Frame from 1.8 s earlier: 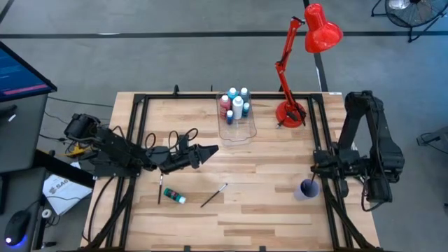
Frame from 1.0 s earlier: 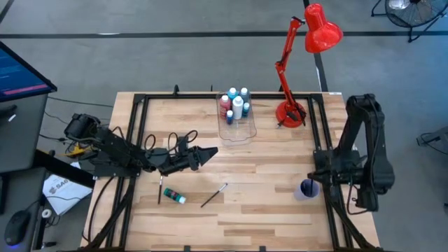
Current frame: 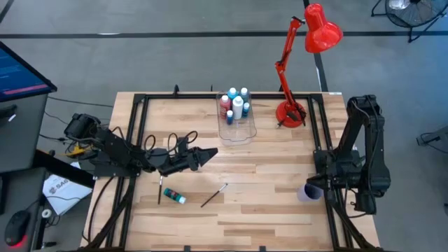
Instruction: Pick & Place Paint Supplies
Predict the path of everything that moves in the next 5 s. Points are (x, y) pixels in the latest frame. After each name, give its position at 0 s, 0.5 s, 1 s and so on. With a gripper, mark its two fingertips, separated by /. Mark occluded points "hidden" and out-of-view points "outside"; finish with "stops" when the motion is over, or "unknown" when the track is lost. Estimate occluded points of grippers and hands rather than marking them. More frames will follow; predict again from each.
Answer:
robot's left gripper: (218, 150)/(218, 151) (218, 150)/(218, 151) (219, 158)/(218, 160) (222, 173)/(222, 176) (217, 187)/(218, 188) (202, 190)/(204, 191) (198, 200)/(199, 202) (200, 208)/(201, 210) (206, 220)/(207, 223) (204, 220)/(205, 223) (204, 202)/(206, 206)
robot's right gripper: (307, 182)/(307, 181) (309, 179)/(309, 177) (309, 169)/(309, 167) (306, 165)/(306, 163) (292, 172)/(292, 169) (251, 176)/(251, 174) (243, 191)/(242, 189) (247, 197)/(246, 194) (238, 198)/(238, 196) (230, 196)/(230, 193) (228, 193)/(226, 184)

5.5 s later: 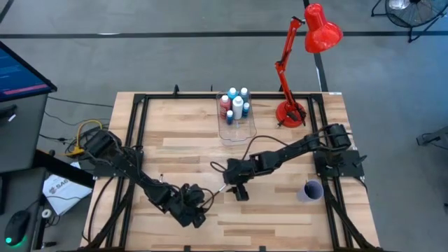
robot's left gripper: (204, 203)/(208, 210) (204, 204)/(208, 211) (204, 205)/(208, 212) (203, 206)/(207, 213) (203, 207)/(207, 214) (203, 207)/(207, 214) (203, 207)/(207, 214) (204, 203)/(208, 211) (209, 187)/(213, 194) (207, 186)/(211, 197) (208, 189)/(210, 198)
robot's right gripper: (227, 191)/(225, 183) (225, 192)/(223, 184) (227, 193)/(225, 186) (227, 193)/(226, 188) (229, 196)/(228, 190) stops

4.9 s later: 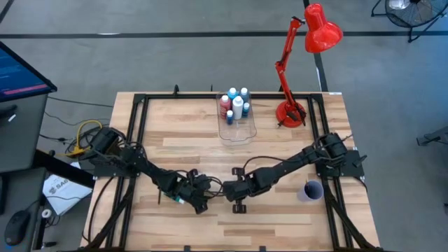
paintbrush with silver ferrule: (214, 195) (214, 195) (214, 196) (215, 196) (216, 195) (218, 187) (212, 151) (208, 134) (208, 128) (210, 124) (212, 121)
robot's left gripper: (208, 188)/(211, 198) (208, 190)/(210, 197) (209, 194)/(210, 198) (208, 199)/(208, 199) (206, 204)/(206, 204) (213, 198)/(213, 198) (212, 165)/(213, 165) (211, 150)/(211, 150) (211, 146)/(211, 146) (211, 135)/(211, 135) (214, 137)/(214, 137)
robot's right gripper: (230, 193)/(230, 193) (229, 192)/(229, 192) (229, 192)/(229, 192) (229, 192)/(229, 192) (228, 182)/(230, 174) (226, 152)/(228, 144) (228, 151)/(229, 142) (217, 136)/(217, 129) (217, 122)/(218, 116) (218, 107)/(219, 104) (216, 111)/(218, 108)

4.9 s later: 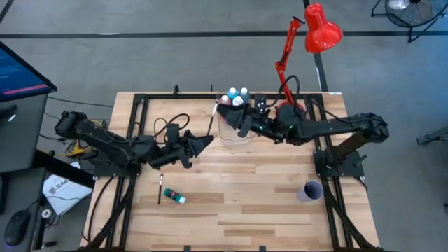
paintbrush with silver ferrule: (212, 120) (213, 124) (213, 128) (214, 130) (222, 143) (257, 150) (283, 163) (304, 179) (313, 187) stops
robot's left gripper: (214, 137)/(214, 137) (215, 141)/(215, 141) (215, 141)/(215, 141) (215, 144)/(215, 144) (217, 149)/(216, 153) (218, 157)/(214, 166) (220, 150)/(221, 157) (234, 163)/(234, 168) (240, 161)/(241, 168) (239, 166)/(240, 173) (239, 167)/(239, 174)
robot's right gripper: (217, 108)/(219, 105) (216, 114)/(217, 111) (215, 116)/(217, 115) (216, 116)/(216, 115) (220, 123)/(220, 123) (256, 129)/(256, 129) (289, 154)/(289, 154) (309, 167)/(309, 167) (311, 181)/(311, 181) (308, 177)/(308, 177) (310, 178)/(310, 176)

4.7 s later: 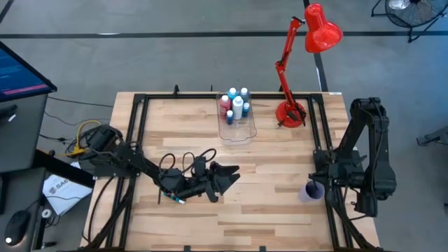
robot's left gripper: (239, 167)/(239, 174) (239, 167)/(239, 174) (238, 161)/(238, 166) (242, 165)/(235, 173) (215, 156)/(200, 167) (213, 179)/(207, 192) (189, 181)/(189, 193) (184, 184)/(182, 197) (178, 189)/(176, 202) (166, 187)/(165, 199) (170, 190)/(168, 202)
robot's right gripper: (309, 176)/(309, 176) (311, 180)/(311, 177) (310, 180)/(311, 176) (304, 164)/(305, 160) (282, 148)/(284, 145) (249, 151)/(251, 147) (238, 146)/(240, 143) stops

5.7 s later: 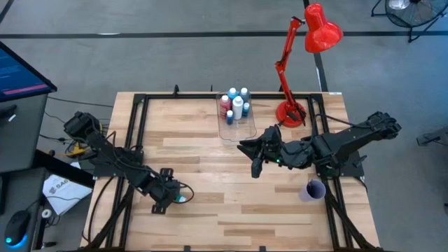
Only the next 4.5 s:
green paint bottle: (174, 196) (174, 196) (174, 197) (184, 192) (193, 177) (196, 158) (195, 157) stops
robot's left gripper: (173, 189)/(171, 202) (170, 189)/(169, 202) (170, 192)/(170, 202) (170, 194)/(171, 199) (194, 183)/(195, 187) (198, 165)/(198, 169) stops
robot's right gripper: (237, 146)/(239, 143) (238, 147)/(239, 144) (238, 147)/(239, 144) (238, 147)/(239, 144) (237, 145)/(239, 142) (232, 146)/(235, 141) (208, 156)/(213, 150) (190, 163)/(196, 154) (192, 160)/(199, 152) (190, 155)/(196, 148)

